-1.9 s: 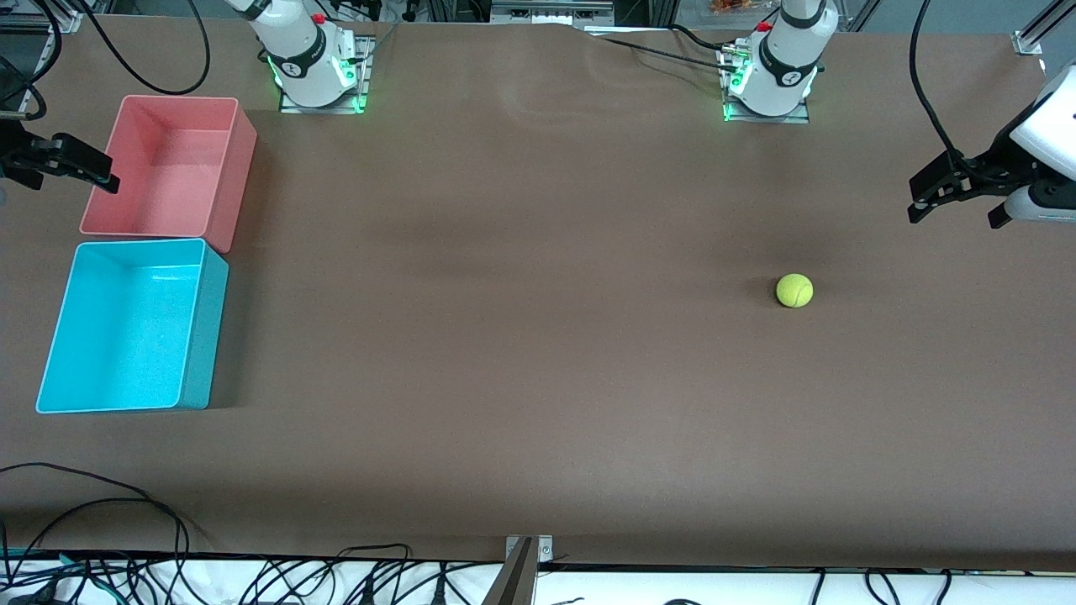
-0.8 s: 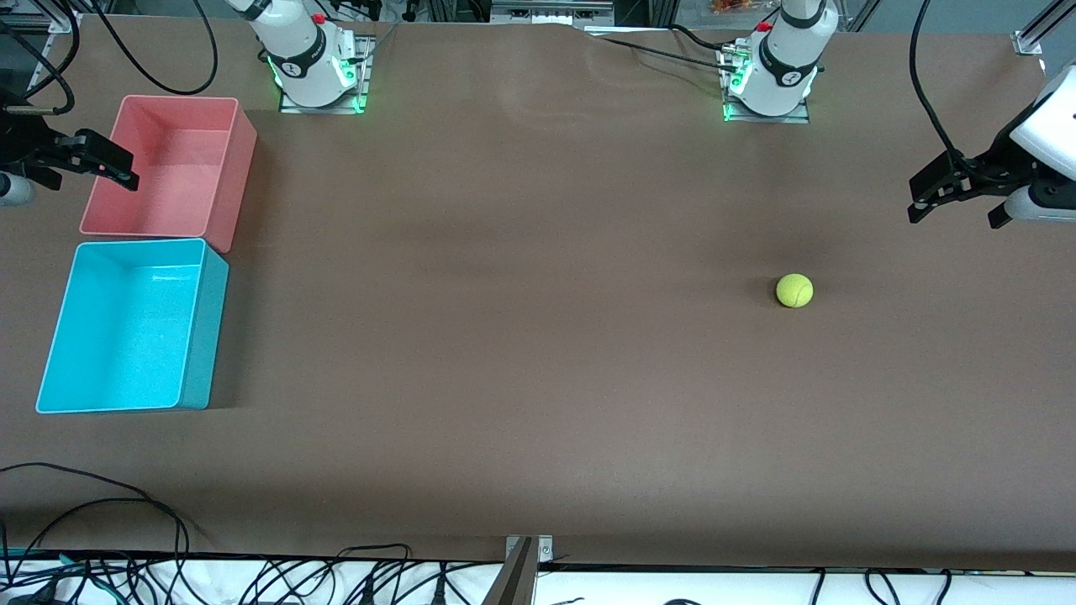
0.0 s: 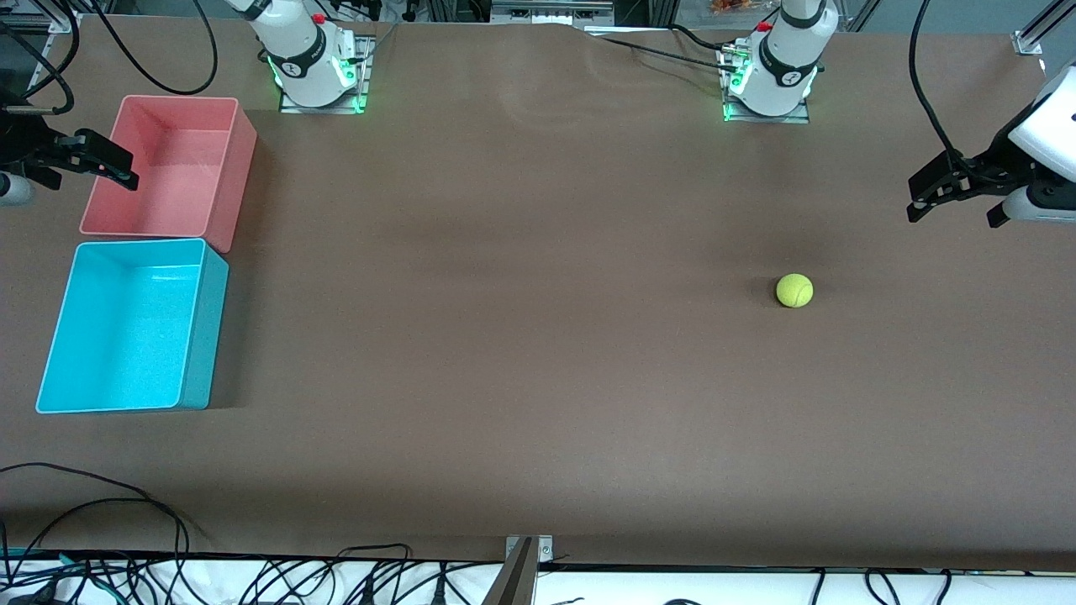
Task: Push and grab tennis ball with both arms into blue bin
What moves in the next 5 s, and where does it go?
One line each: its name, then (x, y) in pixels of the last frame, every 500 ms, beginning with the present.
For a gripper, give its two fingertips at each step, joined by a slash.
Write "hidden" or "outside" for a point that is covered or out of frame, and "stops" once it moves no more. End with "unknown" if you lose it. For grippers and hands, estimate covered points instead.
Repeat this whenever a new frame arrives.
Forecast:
robot's left gripper: (912, 214)/(985, 220) (905, 220)/(977, 226) (876, 251)/(939, 255) (837, 274)/(890, 277) (824, 270)/(870, 283) (839, 278)/(845, 284) (840, 281)/(840, 281) (837, 296)/(837, 296) (833, 299)/(833, 300) (828, 298)/(828, 299) (791, 298)/(791, 299)

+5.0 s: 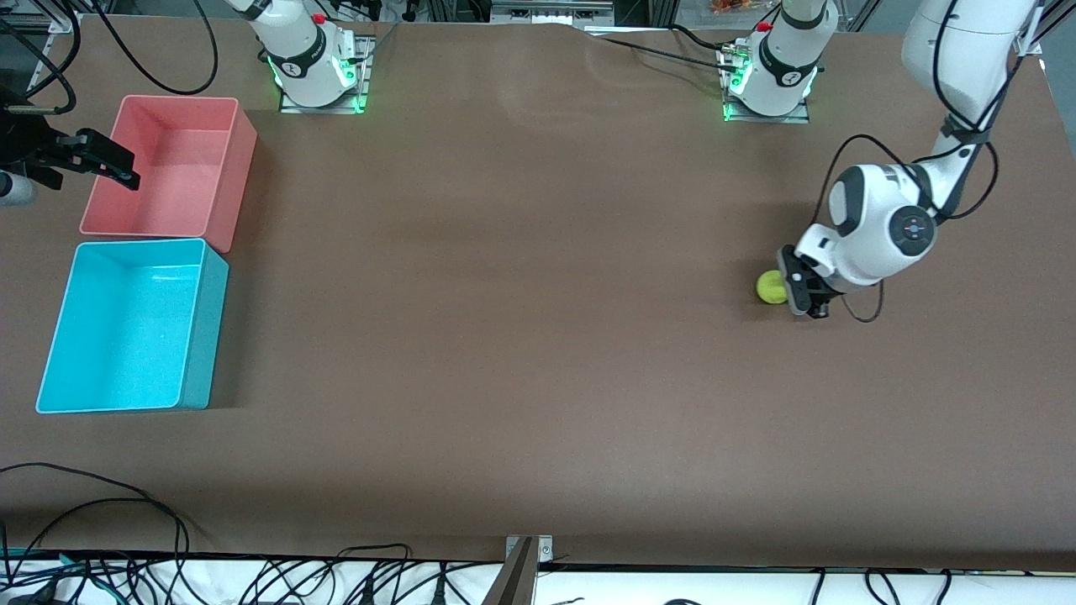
yellow tennis ball: (773, 287) (630, 284) (498, 281) (383, 276) (291, 270) (253, 264) (259, 262) (269, 266) (276, 264) (276, 264) (244, 262)
robot's left gripper: (791, 298)/(791, 299) (720, 286)/(720, 286) (741, 293)/(741, 293) (751, 295)/(751, 295) (785, 282)/(785, 282) (829, 267)/(830, 267) (882, 242)/(883, 243) (880, 217)/(919, 232) (878, 190)/(946, 206) (881, 197)/(948, 208) (885, 206)/(953, 217)
robot's right gripper: (62, 183)/(133, 183) (62, 183)/(133, 183) (80, 164)/(149, 163) (139, 179)/(200, 176) (186, 215)/(241, 211) (201, 218)/(254, 214) (219, 232)/(269, 227) (231, 257)/(278, 249) (244, 271)/(288, 263) (257, 267)/(288, 262) (223, 264)/(257, 258)

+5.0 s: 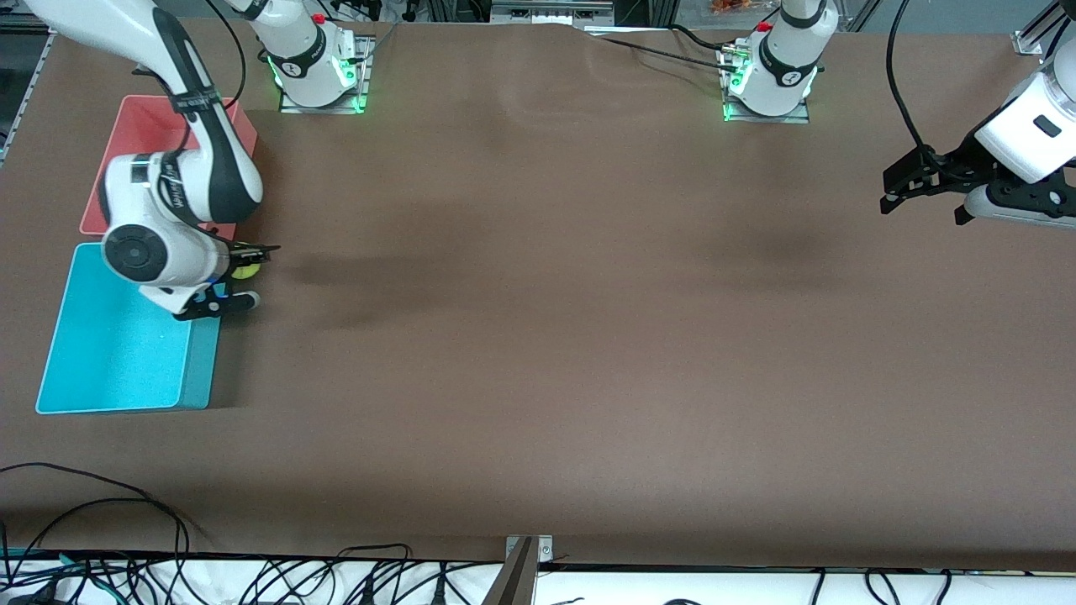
yellow tennis ball: (244, 262) (180, 262) (150, 272) (163, 271) (177, 276) (177, 276) hidden (177, 276) stops
robot's left gripper: (885, 206)/(953, 217) (889, 206)/(958, 216) (902, 206)/(972, 216) (904, 206)/(974, 216) (904, 206)/(974, 216) (904, 206)/(974, 216) (905, 206)/(975, 216) (907, 206)/(976, 216) (907, 206)/(977, 216) (907, 206)/(977, 216) (922, 206)/(994, 215)
robot's right gripper: (223, 264)/(257, 258) (161, 267)/(197, 256) (133, 279)/(166, 266) (151, 275)/(179, 263) (140, 284)/(180, 266) (139, 274)/(185, 259) (182, 271)/(236, 260) (173, 270)/(230, 259) (134, 210)/(199, 205) (70, 176)/(139, 175) (79, 182)/(144, 182)

